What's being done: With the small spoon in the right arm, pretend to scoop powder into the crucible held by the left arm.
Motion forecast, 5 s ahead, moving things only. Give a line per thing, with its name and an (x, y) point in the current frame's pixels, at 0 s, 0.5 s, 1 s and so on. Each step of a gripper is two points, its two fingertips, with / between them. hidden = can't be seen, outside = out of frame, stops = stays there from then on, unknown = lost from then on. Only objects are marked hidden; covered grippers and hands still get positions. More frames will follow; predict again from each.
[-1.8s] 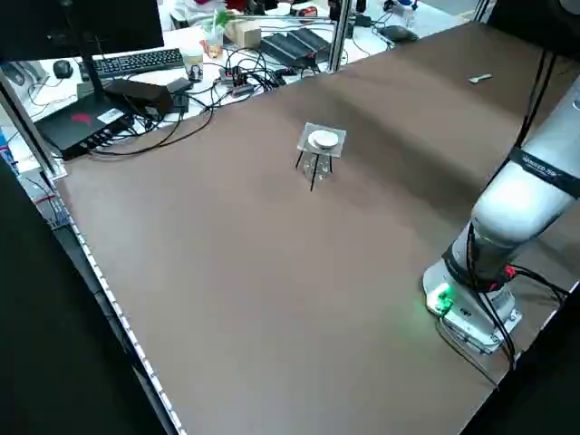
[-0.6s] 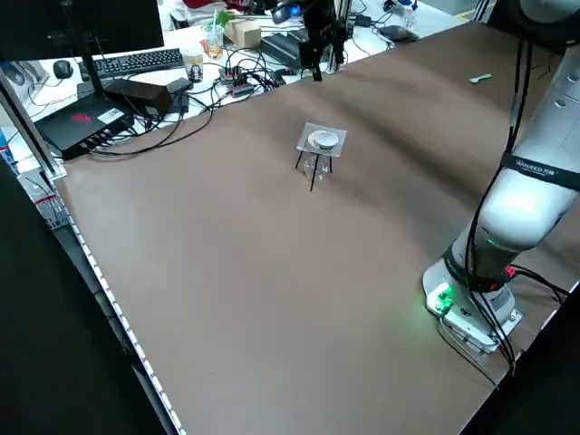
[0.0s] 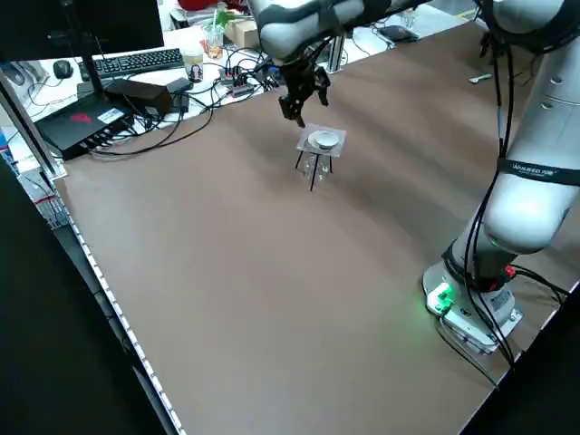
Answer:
small white crucible: (325, 139) (325, 139) (325, 139) (325, 139) (325, 139) (343, 119) (361, 99) (377, 82) (390, 73) (398, 67) (397, 67)
small pale green spoon: (480, 78) (480, 78) (481, 78) (482, 78) (483, 78) (483, 78) (484, 78) (485, 78) (486, 77) (485, 80) (477, 91)
left gripper: (303, 127)/(325, 105) (305, 140)/(325, 121) (310, 143)/(326, 128) (315, 146)/(326, 135) (320, 148)/(326, 141) (337, 127)/(342, 121) (355, 107)/(358, 101) (371, 90)/(373, 84) (385, 81)/(387, 75) (394, 75)/(395, 69) (392, 75)/(394, 69)
right gripper: (481, 57)/(498, 59) (481, 73)/(496, 76) (482, 74)/(495, 78) (482, 74)/(493, 78) (483, 74)/(492, 79) (484, 75)/(491, 78) (486, 75)/(491, 78) (488, 75)/(491, 78) (491, 75)/(494, 77) (491, 78)/(494, 80) (484, 89)/(488, 90)

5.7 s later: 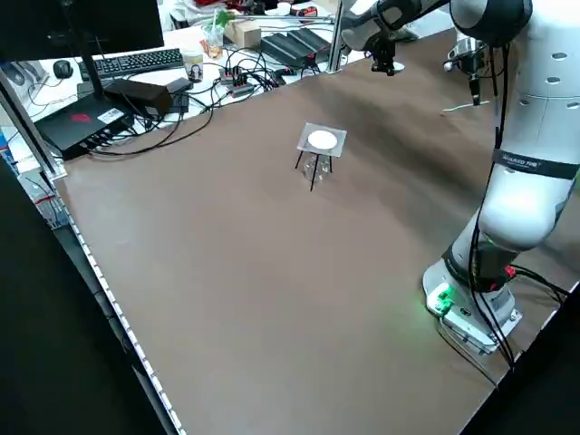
small white crucible: (394, 67) (394, 67) (398, 67) (408, 67) (419, 66) (424, 65) (426, 63) (428, 61) (412, 64) (390, 69) (369, 76)
small pale green spoon: (465, 106) (446, 103) (438, 93) (447, 73) (456, 53) (459, 46) (457, 48) (456, 50) (459, 52) (463, 53) (467, 56)
left gripper: (391, 75)/(391, 69) (390, 75)/(391, 69) (394, 75)/(395, 69) (405, 75)/(406, 68) (415, 74)/(417, 68) (421, 73)/(423, 67) (423, 71)/(425, 65) (425, 69)/(426, 63) (408, 72)/(410, 66) (387, 76)/(388, 70) (366, 83)/(367, 77)
right gripper: (475, 105)/(478, 105) (455, 105)/(458, 105) (447, 96)/(450, 96) (457, 75)/(460, 76) (467, 54)/(470, 56) (470, 46)/(473, 48) (469, 47)/(472, 49) (468, 47)/(471, 50) (471, 49)/(473, 52) (474, 51)/(477, 54) (478, 55)/(481, 58)

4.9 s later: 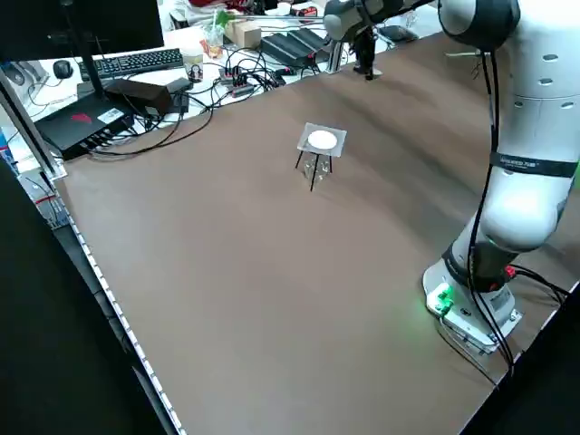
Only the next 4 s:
small white crucible: (372, 73) (350, 99) (336, 118) (333, 127) (331, 132) (330, 134) stops
small pale green spoon: (467, 54) (472, 67) (477, 75) stops
left gripper: (369, 80)/(370, 73) (345, 107)/(347, 100) (330, 127)/(331, 120) (327, 136)/(329, 130) (319, 132)/(326, 124) (306, 117)/(323, 106) (294, 101)/(321, 87) (305, 69)/(332, 58) (325, 30)/(348, 24)
right gripper: (478, 53)/(480, 56) (479, 65)/(482, 68) (479, 72)/(485, 75) (477, 74)/(488, 77) (475, 70)/(490, 74) (475, 62)/(490, 66) (474, 55)/(490, 57) outside outside

